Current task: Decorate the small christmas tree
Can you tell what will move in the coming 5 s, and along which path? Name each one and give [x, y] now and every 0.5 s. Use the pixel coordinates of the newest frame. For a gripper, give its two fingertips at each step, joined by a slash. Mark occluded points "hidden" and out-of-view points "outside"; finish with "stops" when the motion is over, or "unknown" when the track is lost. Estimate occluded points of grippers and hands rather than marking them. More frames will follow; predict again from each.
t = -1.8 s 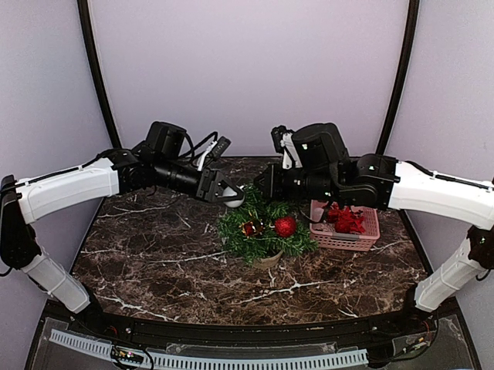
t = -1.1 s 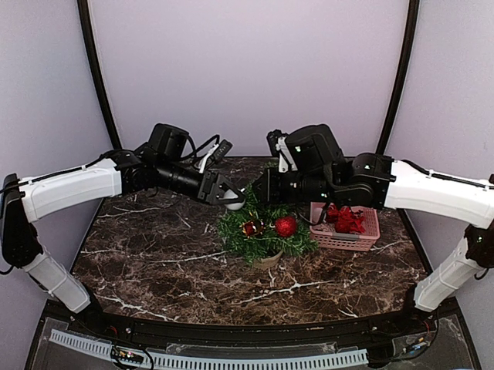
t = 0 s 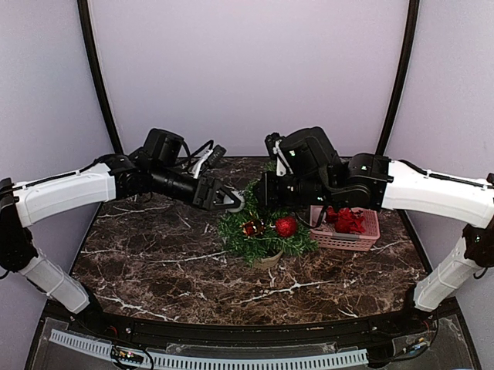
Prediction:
red glitter ball ornament: [285, 226] [285, 226] [285, 226] [285, 226] [285, 226] [285, 226] [285, 226] [285, 226] [285, 226] [275, 229] [264, 232]
small red and gold drum ornament: [252, 228] [252, 228] [252, 228] [252, 228] [252, 228] [252, 228] [252, 228] [252, 228] [252, 228] [243, 225] [233, 222]
robot's left gripper: [227, 203]/[239, 204] [218, 195]/[231, 197] [204, 194]/[218, 193] [186, 246]/[199, 240] [208, 262]/[219, 259] [225, 269]/[235, 264] [229, 264]/[238, 258] [237, 264]/[247, 258] [241, 261]/[250, 257] [243, 258]/[252, 253] [241, 253]/[249, 249]
robot's right gripper: [255, 190]/[255, 190] [251, 179]/[259, 180] [265, 164]/[282, 166] [325, 199]/[335, 205] [315, 245]/[320, 250] [299, 249]/[303, 252] [292, 248]/[295, 251] [325, 220]/[331, 226] [295, 216]/[300, 220] [278, 235]/[284, 237] [272, 241]/[277, 244]

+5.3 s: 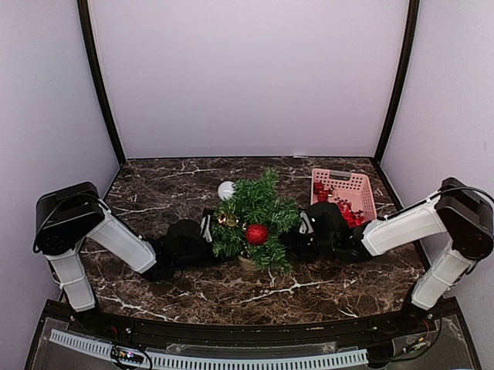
red glitter ball ornament: [256, 234] [258, 233] [256, 233] [255, 233] [252, 234] [248, 235] [245, 237] stops
robot's left gripper: [237, 248]/[246, 245] [229, 245]/[241, 242] [222, 250]/[234, 245] [229, 256]/[239, 252] [233, 252]/[241, 248] [234, 243]/[242, 240] [222, 245]/[235, 241] [218, 257]/[231, 251] [228, 260]/[237, 256] [227, 259]/[237, 254] [228, 249]/[237, 244]
robot's right gripper: [269, 246]/[274, 249] [275, 240]/[281, 245] [286, 233]/[292, 238] [272, 232]/[278, 236] [269, 239]/[272, 241] [269, 246]/[272, 249] [279, 239]/[284, 243] [271, 243]/[277, 247] [271, 245]/[273, 247] [271, 246]/[273, 248] [274, 246]/[277, 248]

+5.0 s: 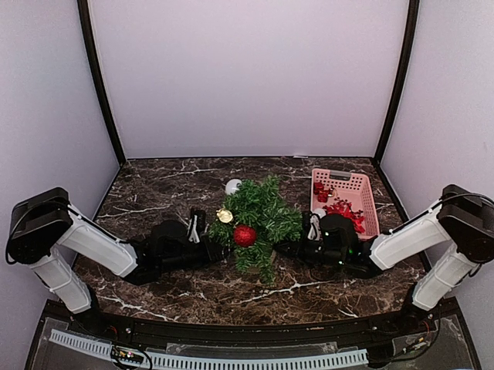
white ball ornament: [235, 189] [238, 188] [238, 186] [238, 183] [245, 182] [240, 182] [244, 184] stops
red glitter ball ornament: [244, 235] [245, 235] [238, 232] [228, 228] [230, 225] [223, 223] [221, 227] stops
small red and gold drum ornament: [224, 216] [225, 215] [222, 211] [218, 206] [222, 202] [216, 201] stops
robot's left gripper: [228, 249]/[237, 244] [233, 253]/[243, 248] [236, 251]/[244, 247] [234, 242]/[242, 239] [229, 238]/[238, 235] [215, 240]/[227, 236] [204, 242]/[217, 239] [175, 237]/[192, 231] [152, 194]/[170, 188] [133, 177]/[152, 174] [123, 175]/[144, 175]
robot's right gripper: [274, 246]/[277, 248] [272, 247]/[277, 251] [270, 249]/[273, 251] [261, 253]/[264, 256] [259, 256]/[264, 261] [267, 251]/[274, 258] [271, 248]/[279, 255] [301, 239]/[313, 248] [339, 187]/[354, 194] [344, 200]/[357, 204] [339, 218]/[354, 222]

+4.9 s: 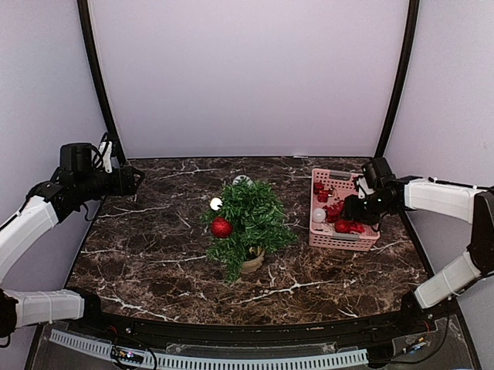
red glitter ball ornament: [343, 225] hidden hidden hidden [334, 185] [316, 195] [299, 197] [293, 199] [293, 198] [289, 207] [284, 219]
robot's left gripper: [123, 175]/[144, 175] [123, 178]/[144, 178] [122, 178]/[143, 178] [122, 178]/[143, 177] [132, 177]/[151, 178] [159, 182]/[169, 187] [211, 200]/[219, 214] [258, 199]/[268, 214] [274, 208]/[280, 217] [276, 209]/[277, 210] [260, 230]/[261, 230]
robot's right gripper: [340, 215]/[354, 218] [338, 225]/[352, 226] [336, 222]/[349, 222] [340, 209]/[353, 210] [339, 186]/[351, 188] [307, 200]/[314, 201] [301, 198]/[300, 201] [299, 200]/[294, 202] [299, 199]/[293, 201] [297, 200]/[292, 202] [285, 225]/[283, 228]

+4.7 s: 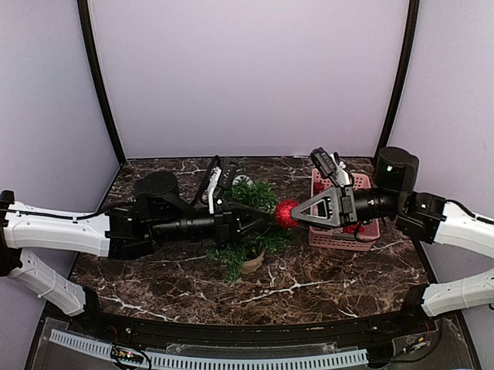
red glitter ball ornament: [287, 214] [280, 224] [274, 235] [269, 242] [268, 241] [268, 241] [267, 238] [265, 235] [264, 234] [264, 236] [266, 239]
robot's left gripper: [269, 217]/[269, 218] [252, 241]/[252, 241] [246, 251]/[246, 251] [247, 254]/[247, 255] [246, 252]/[247, 252] [247, 249]/[247, 249] [245, 245]/[245, 246] [244, 243]/[245, 243] [243, 241]/[244, 241] [237, 239]/[244, 243] [239, 238]/[243, 240]
robot's right gripper: [292, 214]/[289, 217] [279, 230]/[278, 234] [275, 240]/[275, 245] [271, 242]/[272, 247] [271, 241]/[272, 246] [270, 241]/[272, 246] [268, 237]/[271, 242] [265, 235]/[269, 240] [264, 233]/[268, 239] [265, 234]/[268, 240] [266, 238]/[269, 244]

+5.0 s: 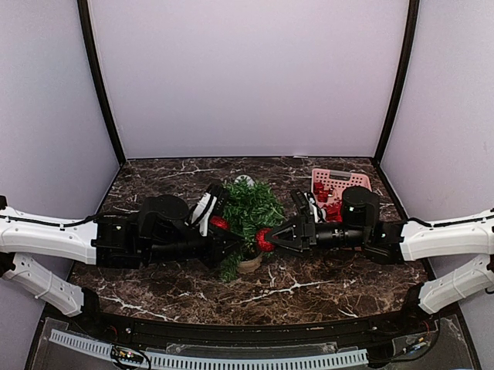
white ball ornament: [244, 184] [244, 185] [244, 185] [244, 185] [244, 184] [244, 183] [245, 183] [243, 183] [242, 184] [243, 191] [247, 202]
small potted christmas tree: [247, 226] [247, 227] [247, 227] [247, 227] [247, 226] [246, 225] [246, 224] [246, 225] [247, 227] [246, 233] [244, 244]
red glitter ball ornament: [266, 239] [266, 237] [264, 237] [263, 236] [262, 237] [262, 237] [262, 237] [262, 257] [253, 262] [242, 267] [233, 280]
red glitter ball ornament: [218, 226] [219, 227] [219, 227] [219, 227] [219, 226] [218, 225] [218, 224] [219, 225] [218, 228] [214, 235] [208, 242]
robot's left gripper: [239, 238]/[243, 240] [238, 245]/[246, 251] [241, 246]/[247, 250] [244, 245]/[245, 245] [243, 243]/[244, 243] [241, 240]/[242, 240] [242, 243]/[242, 244] [244, 246]/[245, 246] [246, 246]/[246, 246] [236, 250]/[237, 250] [231, 263]/[231, 263]
robot's right gripper: [266, 238]/[269, 244] [266, 236]/[269, 242] [265, 235]/[268, 241] [265, 234]/[267, 241] [264, 235]/[267, 241] [262, 236]/[266, 242] [262, 235]/[266, 242] [265, 230]/[268, 238] [268, 227]/[270, 235] [277, 222]/[277, 224] [278, 222]/[277, 223]

